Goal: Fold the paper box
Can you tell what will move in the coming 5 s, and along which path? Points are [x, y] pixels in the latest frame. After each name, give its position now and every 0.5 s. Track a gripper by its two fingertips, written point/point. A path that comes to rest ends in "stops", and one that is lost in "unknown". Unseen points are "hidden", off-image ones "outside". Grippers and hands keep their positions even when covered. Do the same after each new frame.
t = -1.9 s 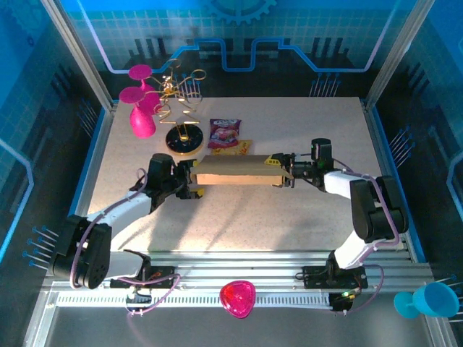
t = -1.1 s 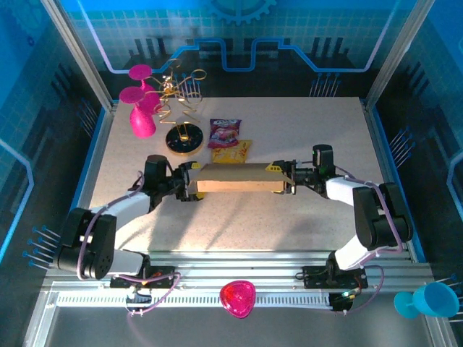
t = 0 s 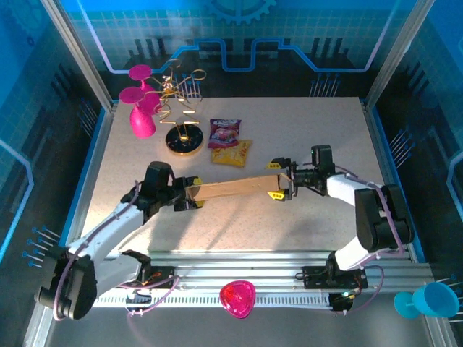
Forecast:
brown cardboard box: [234, 188] [229, 192] [224, 187] [221, 185] [219, 183] stops
robot's left gripper: [204, 200]/[202, 186] [196, 206]/[194, 192] [193, 204]/[190, 190] [191, 202]/[188, 189] [191, 200]/[188, 187] [191, 199]/[188, 186] stops
robot's right gripper: [266, 169]/[268, 191] [285, 159]/[295, 176] [274, 170]/[286, 170] [268, 168]/[277, 164] [266, 165]/[268, 165] [266, 163]/[267, 163] [267, 164]/[267, 164] [267, 165]/[267, 165] [262, 166]/[263, 166] stops

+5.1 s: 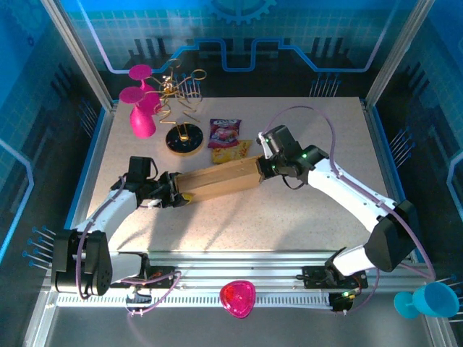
robot's right gripper: [260, 167]/[264, 165] [249, 169]/[260, 167] [185, 186]/[194, 183] [174, 184]/[181, 181] [175, 182]/[178, 181] [177, 181]/[177, 181] [177, 183]/[178, 183] [178, 186]/[179, 186] [180, 185]/[181, 185] [178, 183]/[188, 181] [196, 157]/[201, 159]

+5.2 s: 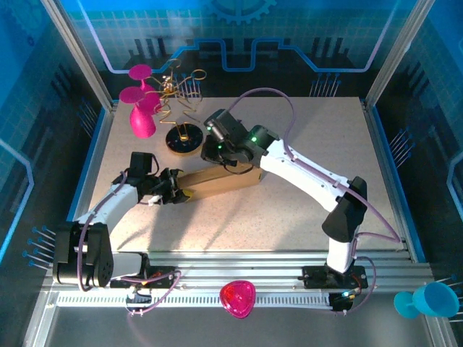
robot's right gripper: [206, 154]/[211, 156] [239, 152]/[243, 154] [256, 150]/[259, 152] [256, 148]/[258, 150] [257, 155]/[258, 157] [255, 155]/[257, 157] [206, 164]/[210, 166] [179, 182]/[182, 184] [176, 178]/[178, 180] stops

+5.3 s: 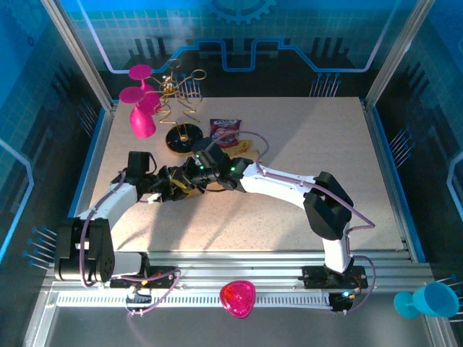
brown cardboard box: [217, 175] [216, 173] [216, 171] [217, 171] [218, 173] [236, 180] [253, 181] [263, 177] [258, 195] [256, 200] [256, 200]
robot's left gripper: [190, 190]/[186, 177] [190, 189]/[187, 177] [190, 188]/[187, 176] [191, 188]/[187, 176] [191, 188]/[188, 176] [195, 187]/[193, 174] [228, 189]/[228, 176] [235, 182]/[235, 167] [215, 210]/[224, 190] [209, 215]/[221, 197] [175, 198]/[195, 180]
robot's right gripper: [174, 180]/[176, 181] [177, 181]/[178, 182] [173, 176]/[176, 179] [173, 176]/[176, 179] [182, 154]/[190, 164] [269, 139]/[274, 151] [307, 149]/[314, 161] [309, 157]/[317, 168] [309, 165]/[318, 176] [302, 184]/[312, 195] [307, 180]/[328, 196]

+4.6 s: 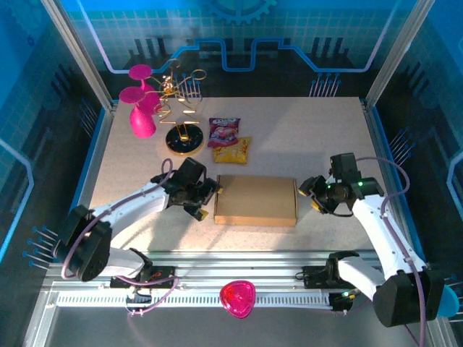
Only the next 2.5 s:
robot's left gripper: [207, 212]/[219, 193] [157, 191]/[178, 174] [123, 202]/[150, 192] [124, 196]/[148, 185] [142, 171]/[166, 166] [145, 162]/[169, 159]
robot's right gripper: [301, 191]/[311, 202] [319, 167]/[341, 182] [312, 188]/[339, 189] [302, 172]/[326, 169] [302, 165]/[327, 163] [304, 161]/[329, 160]

